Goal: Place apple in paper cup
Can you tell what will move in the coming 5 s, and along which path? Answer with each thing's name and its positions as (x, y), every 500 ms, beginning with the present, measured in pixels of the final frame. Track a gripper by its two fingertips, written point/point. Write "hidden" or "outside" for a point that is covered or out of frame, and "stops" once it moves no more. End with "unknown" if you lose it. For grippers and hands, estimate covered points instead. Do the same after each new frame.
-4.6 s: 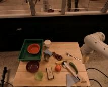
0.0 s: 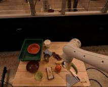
red apple: (58, 68) (58, 68) (58, 68) (58, 68) (58, 68) (58, 68) (58, 68) (58, 66) (58, 63) (58, 61) (59, 59)
robot's right gripper: (68, 70)/(61, 58) (64, 70)/(57, 58) (60, 70)/(53, 58) (60, 70)/(52, 59) (62, 73)/(55, 62) (62, 75)/(55, 64) (61, 74)/(56, 65) (59, 70)/(57, 68) (59, 67)/(59, 66) (61, 64)/(60, 63) (60, 60)/(59, 59)

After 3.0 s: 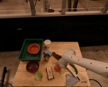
red apple: (58, 68) (58, 66) (58, 63) (58, 61) (59, 59) (58, 57) (57, 55) (56, 54) (55, 53) (54, 51) (53, 50)
robot's right gripper: (61, 74)/(56, 65) (59, 70)/(57, 68) (59, 67)/(59, 66) (61, 64)/(60, 63) (60, 60)/(59, 59) (59, 58)/(57, 55) (57, 54)/(57, 53) (56, 51)/(56, 51) (55, 49)/(54, 49) (54, 47)/(53, 47) (53, 46)/(52, 45)

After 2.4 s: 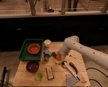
red apple: (59, 57) (58, 56) (56, 54) (55, 53) (54, 52) (53, 50) (52, 49) (51, 48) (49, 46) (48, 45) (47, 44)
robot's right gripper: (59, 59)/(57, 56) (57, 55)/(57, 54) (57, 52)/(56, 51) (55, 50)/(54, 49) (54, 48)/(53, 47) (53, 46)/(52, 45) (52, 45)/(51, 44) (51, 45)/(50, 44) (50, 44)/(49, 44) (49, 44)/(48, 44) (46, 45)/(46, 44)

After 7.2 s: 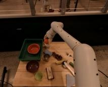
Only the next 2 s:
robot's right gripper: (46, 41)/(45, 41) (47, 41)/(45, 38) (50, 42)/(44, 34) (50, 42)/(44, 34) (51, 42)/(45, 34)

